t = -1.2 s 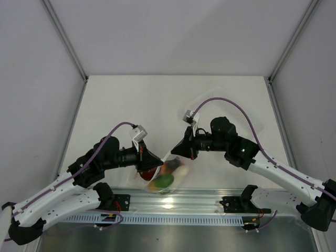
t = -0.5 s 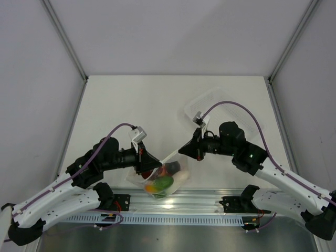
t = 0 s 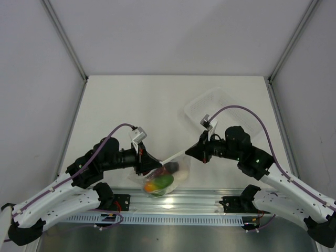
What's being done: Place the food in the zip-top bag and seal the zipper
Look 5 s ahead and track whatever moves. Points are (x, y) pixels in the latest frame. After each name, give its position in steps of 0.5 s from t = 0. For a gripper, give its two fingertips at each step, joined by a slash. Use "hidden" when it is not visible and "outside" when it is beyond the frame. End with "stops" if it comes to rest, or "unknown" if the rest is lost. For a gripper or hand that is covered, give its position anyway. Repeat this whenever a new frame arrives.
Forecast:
clear zip-top bag of toy food: (163, 174) (167, 173) (172, 172) (178, 169) (181, 167) (182, 166) (181, 165) (173, 156) (165, 147) (157, 137) (151, 122)
robot's left gripper: (161, 164)/(161, 164) (161, 164)/(161, 164) (160, 165)/(160, 165) (158, 164)/(158, 164) (156, 164)/(156, 164) (154, 164)/(154, 164) (151, 162)/(154, 165) (129, 151)/(144, 156) (126, 149)/(140, 155) (131, 152)/(145, 159) (139, 152)/(153, 158)
robot's right gripper: (186, 151)/(186, 151) (191, 150)/(191, 150) (197, 148)/(197, 148) (204, 145)/(204, 145) (209, 144)/(209, 144) (210, 145)/(210, 145) (209, 145)/(209, 145) (204, 143)/(204, 143) (186, 128)/(186, 128) (155, 106)/(155, 106) (155, 97)/(155, 97)

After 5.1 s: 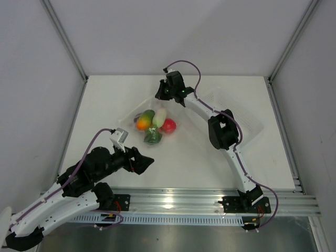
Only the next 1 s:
robot's right gripper: (156, 97)/(156, 97) (157, 96)/(163, 97) (158, 88)/(173, 88)

